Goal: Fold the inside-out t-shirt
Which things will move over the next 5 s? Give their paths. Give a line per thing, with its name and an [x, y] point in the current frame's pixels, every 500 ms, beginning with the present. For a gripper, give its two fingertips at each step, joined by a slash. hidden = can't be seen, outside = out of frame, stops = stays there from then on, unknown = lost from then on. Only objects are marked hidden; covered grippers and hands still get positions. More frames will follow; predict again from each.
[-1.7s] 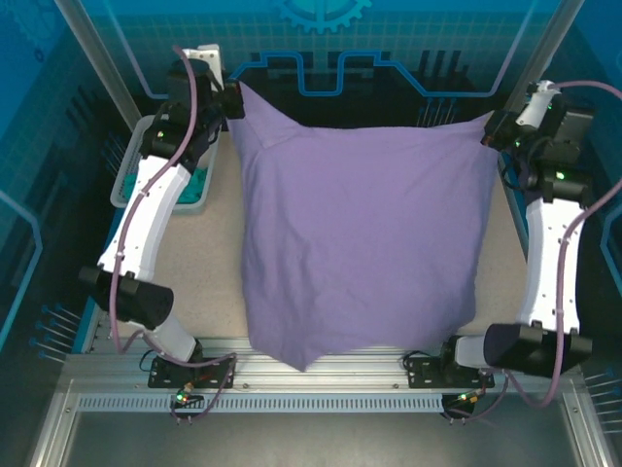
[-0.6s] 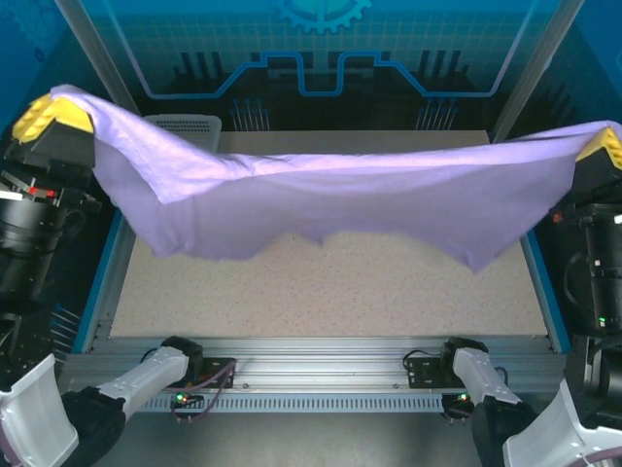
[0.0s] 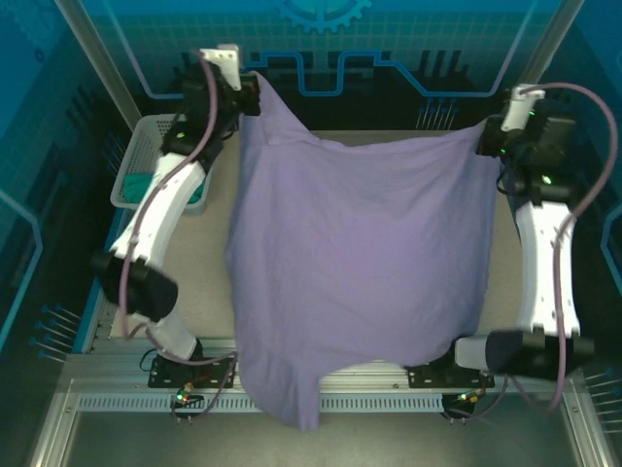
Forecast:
purple t-shirt: [352, 249] [348, 239] [343, 230] [339, 220] [339, 220] [339, 220] [339, 220] [339, 220] [340, 212] [342, 204] [343, 197]
robot's left gripper: [251, 78]/[251, 78] [271, 123]/[288, 121] [263, 149]/[284, 141] [266, 234]/[288, 229] [267, 235]/[289, 230] [263, 275]/[285, 271] [247, 332]/[266, 332] [249, 338]/[256, 337] [257, 320]/[257, 320] [253, 251]/[253, 251] [252, 216]/[253, 216]
robot's right gripper: [492, 122]/[493, 122] [420, 139]/[433, 140] [437, 195]/[455, 199] [457, 267]/[472, 277] [455, 283]/[467, 292] [457, 281]/[457, 282] [457, 271]/[457, 271] [456, 271]/[456, 271] [457, 270]/[457, 271] [459, 248]/[459, 248] [453, 220]/[454, 221]

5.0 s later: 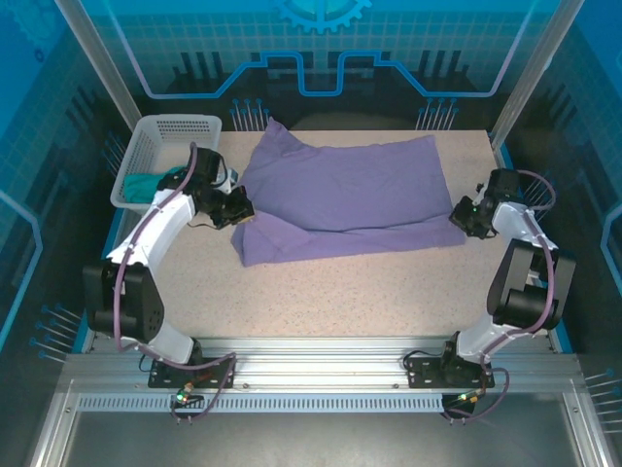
purple t-shirt: [343, 197] [343, 194] [343, 193] [345, 196] [346, 220] stops
robot's left gripper: [252, 216]/[253, 215] [254, 184]/[255, 184] [242, 204]/[258, 193] [265, 240]/[280, 230] [259, 260]/[275, 250] [250, 259]/[263, 248] stops
robot's right gripper: [453, 220]/[454, 221] [443, 200]/[446, 203] [432, 206]/[442, 213] [429, 229]/[438, 235] [407, 235]/[421, 237] [287, 249]/[297, 236] [284, 248]/[288, 242] [284, 252]/[290, 243] [284, 255]/[289, 245] [287, 254]/[289, 250] [288, 242]/[288, 242]

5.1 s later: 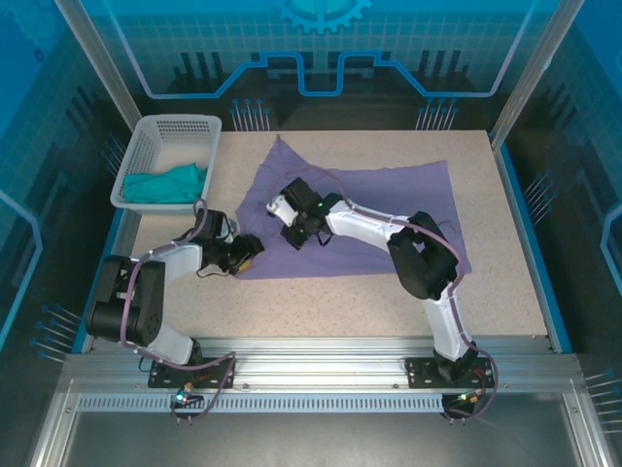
purple t-shirt: [346, 220] [346, 220] [346, 220] [344, 230] [342, 239] [342, 239] [342, 239] [342, 243] [341, 252] [341, 260] [341, 260]
robot's left gripper: [249, 262]/[262, 251] [249, 262]/[262, 251] [246, 258]/[260, 247] [267, 254]/[282, 244] [254, 261]/[270, 251] [259, 174]/[272, 164] [267, 162]/[279, 154] [257, 175]/[272, 166] [260, 258]/[275, 249] [256, 278]/[270, 268] [270, 188]/[285, 180]
robot's right gripper: [289, 234]/[289, 234] [329, 202]/[339, 201] [343, 222]/[356, 220] [401, 250]/[417, 255] [405, 251]/[429, 262] [425, 186]/[450, 199] [422, 182]/[445, 194] [398, 213]/[422, 220] [400, 256]/[422, 267] [409, 278]/[429, 292] [434, 198]/[454, 211]

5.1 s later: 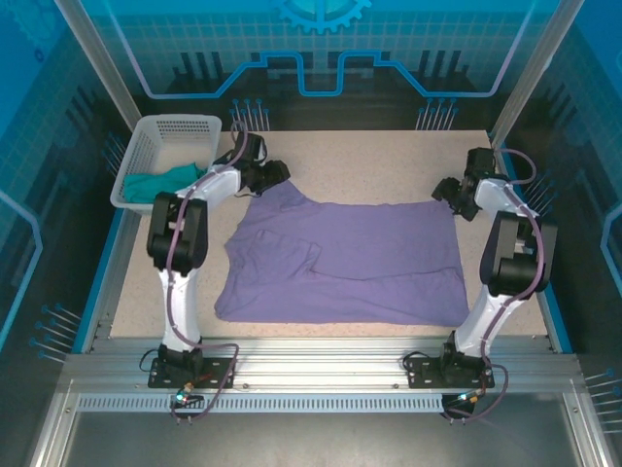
purple t-shirt: [341, 260] [341, 260] [341, 260] [341, 260] [341, 260] [343, 265] [343, 274] [343, 279] stops
robot's left gripper: [271, 184]/[285, 177] [275, 170]/[284, 166] [278, 168]/[278, 168] [278, 170]/[278, 170] [266, 170]/[266, 170] [257, 190]/[257, 190] [251, 223]/[251, 223] [249, 241]/[249, 241] [245, 254]/[246, 254] [248, 264]/[248, 264] [249, 261]/[249, 261]
robot's right gripper: [438, 197]/[458, 210] [437, 193]/[451, 203] [436, 195]/[449, 203] [445, 200]/[445, 200] [452, 196]/[453, 196] [451, 223]/[451, 223] [462, 228]/[462, 228] [461, 251]/[461, 251] [463, 263]/[463, 263] [365, 246]/[392, 234] [264, 287]/[284, 256]

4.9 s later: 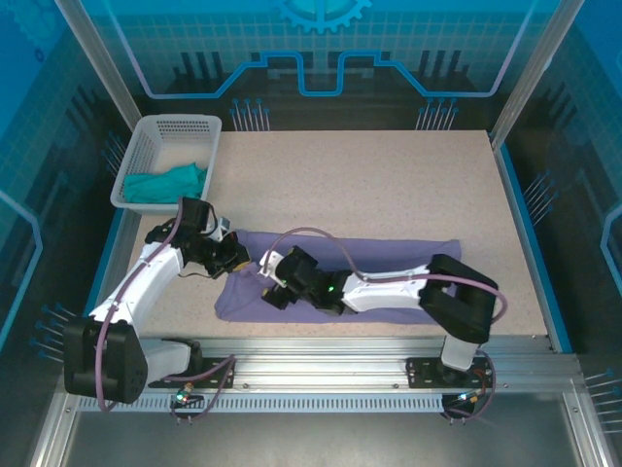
robot's left gripper: [249, 262]/[249, 261] [250, 260]/[250, 259] [250, 259]/[250, 259] [249, 269]/[249, 269] [243, 289]/[249, 284] [229, 276]/[245, 265] [246, 289]/[254, 283] [251, 287]/[252, 287] [249, 285]/[250, 285] [245, 278]/[245, 278] [236, 277]/[242, 274]
robot's right gripper: [269, 287]/[289, 256] [262, 280]/[283, 253] [282, 262]/[294, 251] [287, 273]/[287, 273] [289, 304]/[290, 298] [286, 284]/[290, 278] [286, 293]/[292, 288] [299, 299]/[307, 294] [305, 300]/[305, 300] [308, 296]/[308, 296] [319, 300]/[325, 297]

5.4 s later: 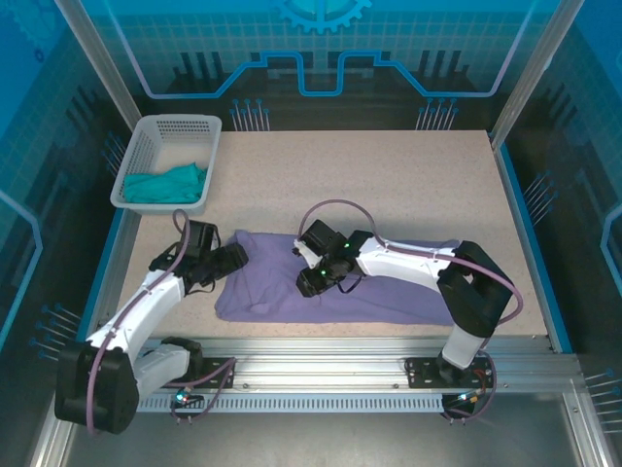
purple t-shirt: [342, 280] [343, 280] [344, 280] [336, 277] [286, 259] [250, 252] [275, 256] [280, 255] stops
robot's left gripper: [218, 270]/[241, 258] [222, 275]/[251, 263] [255, 276]/[272, 272] [259, 271]/[260, 271] [210, 232]/[211, 232] [175, 214]/[176, 214] [250, 223]/[254, 223] [291, 230]/[317, 229] [240, 251]/[262, 239] [236, 263]/[255, 249] [237, 265]/[256, 252]
robot's right gripper: [304, 290]/[312, 285] [302, 287]/[309, 283] [302, 287]/[309, 283] [302, 279]/[312, 274] [343, 237]/[356, 235] [325, 248]/[333, 247] [337, 236]/[346, 235] [349, 237]/[362, 236] [291, 254]/[309, 238] [289, 249]/[305, 231] [344, 216]/[361, 208]

